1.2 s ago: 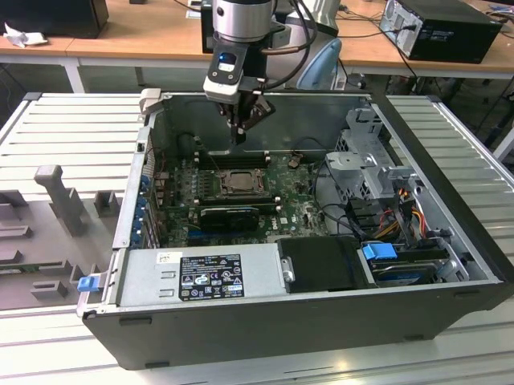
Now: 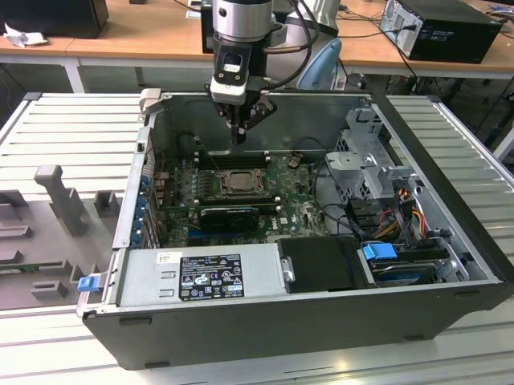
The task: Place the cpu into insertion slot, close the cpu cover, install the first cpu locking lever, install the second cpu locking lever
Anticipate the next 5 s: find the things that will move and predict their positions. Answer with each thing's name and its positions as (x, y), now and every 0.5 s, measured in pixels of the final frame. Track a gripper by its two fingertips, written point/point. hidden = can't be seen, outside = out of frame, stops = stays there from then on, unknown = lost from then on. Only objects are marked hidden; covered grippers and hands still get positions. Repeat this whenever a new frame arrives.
gripper: (238, 144)/(238, 143) (238, 144)/(238, 143) (238, 144)/(238, 143) (238, 144)/(238, 143) (238, 144)/(238, 143) (238, 144)/(238, 144) (239, 144)/(238, 144) (239, 144)/(239, 144) (235, 145)/(235, 145) (226, 145)/(226, 145) (220, 147)/(219, 147)

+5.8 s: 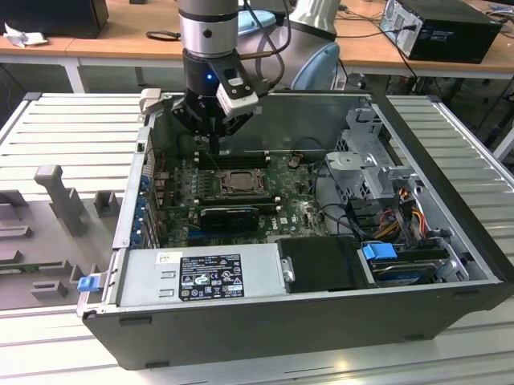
gripper: (216, 153)/(215, 153) (211, 155)/(210, 155) (208, 157)/(207, 157) (205, 159)/(205, 159) (202, 159)/(202, 159) (200, 160)/(200, 160) (199, 158)/(198, 158) (198, 155)/(198, 155) (198, 154)/(198, 155) (202, 153)/(201, 153) (209, 153)/(209, 153)

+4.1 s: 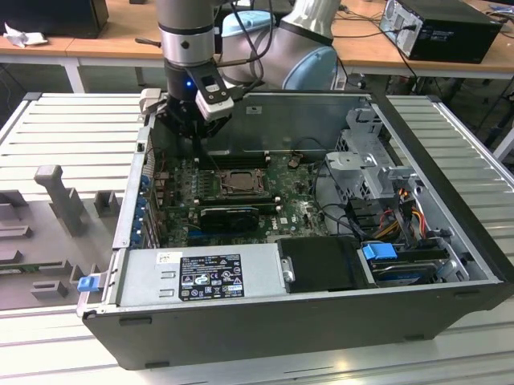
metal cpu locking lever: (212, 160) (218, 160) (223, 161) (229, 162) (235, 163) stops
gripper: (198, 154)/(198, 154) (204, 153)/(203, 153) (211, 153)/(210, 153) (218, 153)/(218, 153) (224, 153)/(224, 153) (230, 154)/(230, 154) (232, 155)/(232, 155) (232, 150)/(232, 150) (233, 153)/(233, 153) (236, 158)/(236, 158) (240, 160)/(240, 160)

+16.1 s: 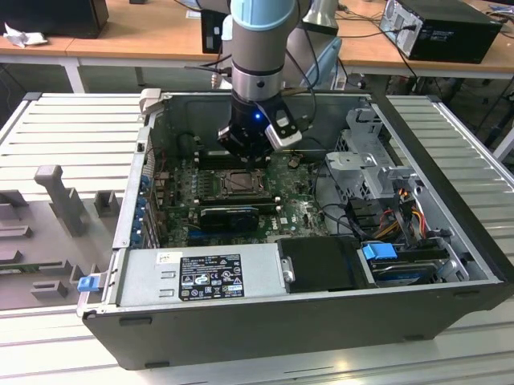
gripper: (250, 170)/(250, 170) (251, 170)/(250, 170) (251, 161)/(251, 161) (252, 160)/(251, 160) (252, 165)/(252, 165) (253, 171)/(253, 171) (254, 178)/(254, 178) (253, 184)/(253, 184) (249, 185)/(249, 185) (241, 188)/(240, 188) (239, 189)/(238, 189)

